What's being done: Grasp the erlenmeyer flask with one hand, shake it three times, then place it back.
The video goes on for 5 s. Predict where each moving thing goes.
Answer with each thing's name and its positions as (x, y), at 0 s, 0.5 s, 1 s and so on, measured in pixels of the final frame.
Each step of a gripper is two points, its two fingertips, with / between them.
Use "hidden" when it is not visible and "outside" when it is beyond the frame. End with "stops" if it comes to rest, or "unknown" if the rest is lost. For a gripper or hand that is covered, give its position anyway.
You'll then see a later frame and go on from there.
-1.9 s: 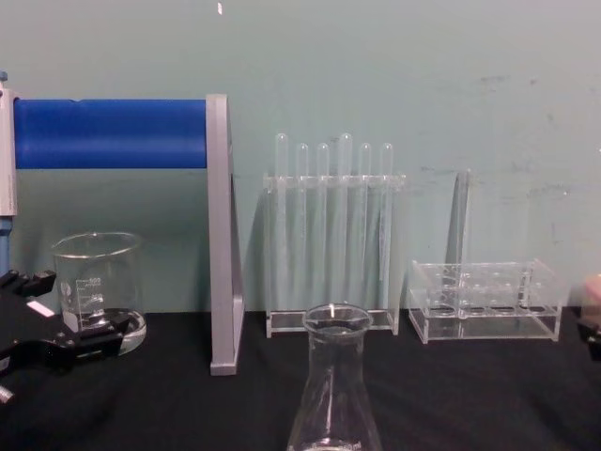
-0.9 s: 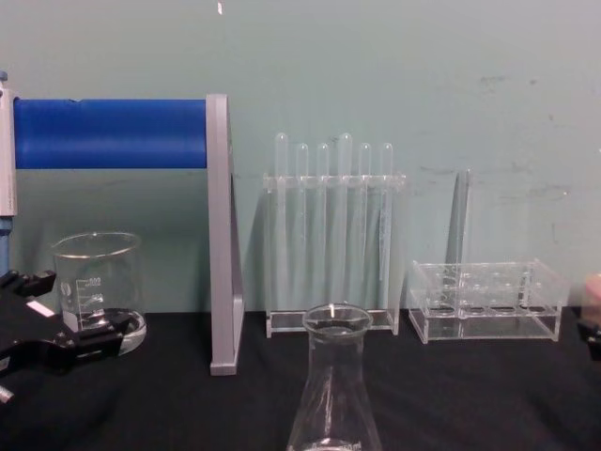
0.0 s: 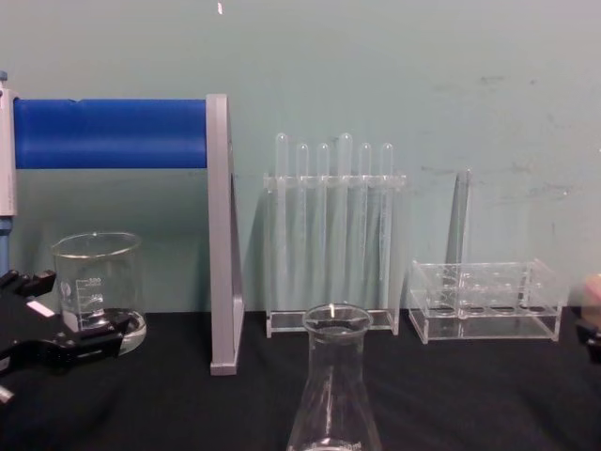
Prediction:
robot's right gripper: (584, 325)/outside (571, 329)/outside (533, 338)/(599, 298) (479, 374)/(540, 328) (415, 399)/(470, 344) (357, 389)/(413, 334) (321, 374)/(377, 323) (301, 371)/(359, 323) (294, 366)/(352, 320) (293, 367)/(352, 321) (301, 359)/(344, 326)

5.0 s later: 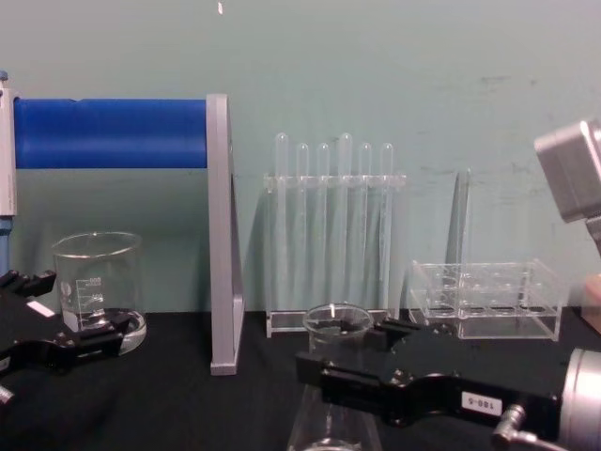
glass erlenmeyer flask: (334, 428) (353, 408) (376, 381) (416, 328) (448, 286) (449, 291) (421, 303) (350, 325) (271, 357) (264, 363) (371, 315)
robot's right gripper: (301, 359)/(344, 326) (310, 352)/(337, 331) (350, 304)/(377, 285) (402, 233)/(431, 218) (423, 210)/(454, 196) (425, 217)/(457, 203) (411, 225)/(443, 211) (328, 241)/(361, 225) (233, 270)/(270, 248) (198, 288)/(238, 263) (342, 235)/(375, 220)

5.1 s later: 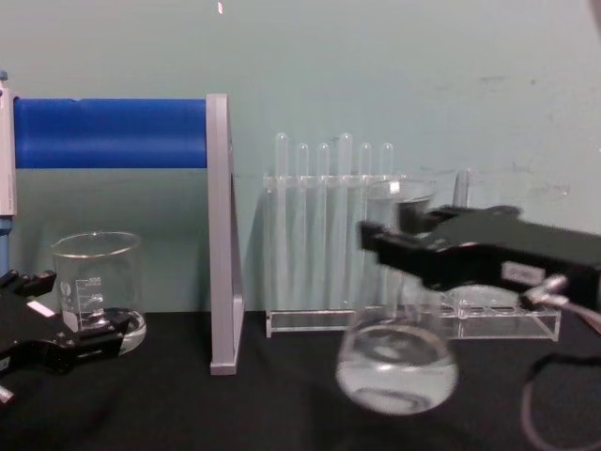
glass erlenmeyer flask: (397, 303) (419, 297) (441, 290) (394, 303) (300, 326) (264, 344) (385, 292) (501, 256) (513, 259) (393, 284) (328, 317)
robot's right gripper: (375, 225)/(407, 211) (502, 199)/(535, 188) (520, 199)/(554, 189) (377, 222)/(410, 208) (268, 240)/(304, 222) (222, 257)/(261, 235) (349, 214)/(382, 199) (474, 185)/(507, 174) (495, 185)/(528, 175) (376, 203)/(409, 190) (267, 238)/(303, 220)

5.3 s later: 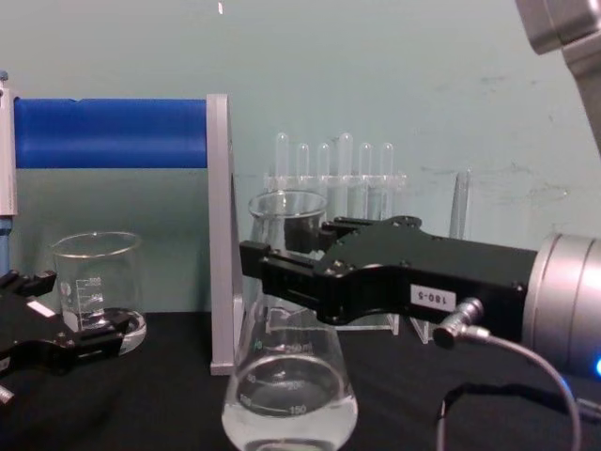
glass erlenmeyer flask: (289, 336) (386, 310) (483, 283) (554, 263) (465, 275) (400, 287) (382, 309) (373, 346) (363, 389) (360, 408) (358, 412)
robot's right gripper: (251, 248)/(288, 228) (351, 219)/(384, 204) (491, 197)/(524, 185) (535, 193)/(569, 183) (442, 197)/(475, 186) (360, 214)/(392, 200) (358, 224)/(391, 210) (348, 270)/(379, 255) (337, 309)/(367, 293) (334, 327)/(365, 310) (333, 337)/(364, 320)

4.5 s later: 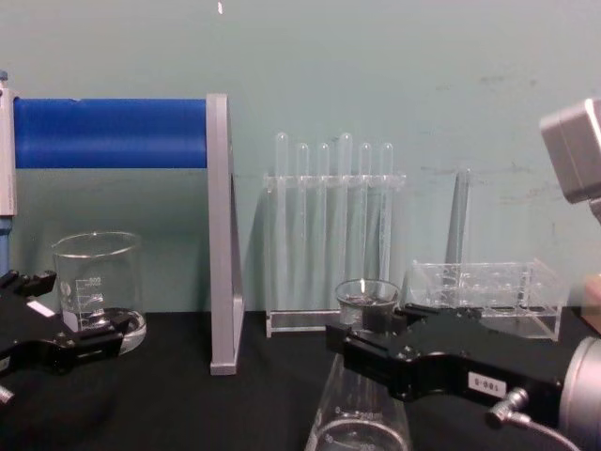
glass erlenmeyer flask: (360, 408) (358, 412) (357, 417) (353, 422) stops
robot's right gripper: (334, 327)/(365, 310) (333, 337)/(364, 320) (334, 337)/(365, 320) (320, 343)/(376, 313) (315, 348)/(383, 311) (359, 387)/(417, 338) (453, 366)/(508, 322) (502, 285)/(577, 268) (516, 289)/(598, 274) (516, 294)/(599, 279) (515, 294)/(598, 279)

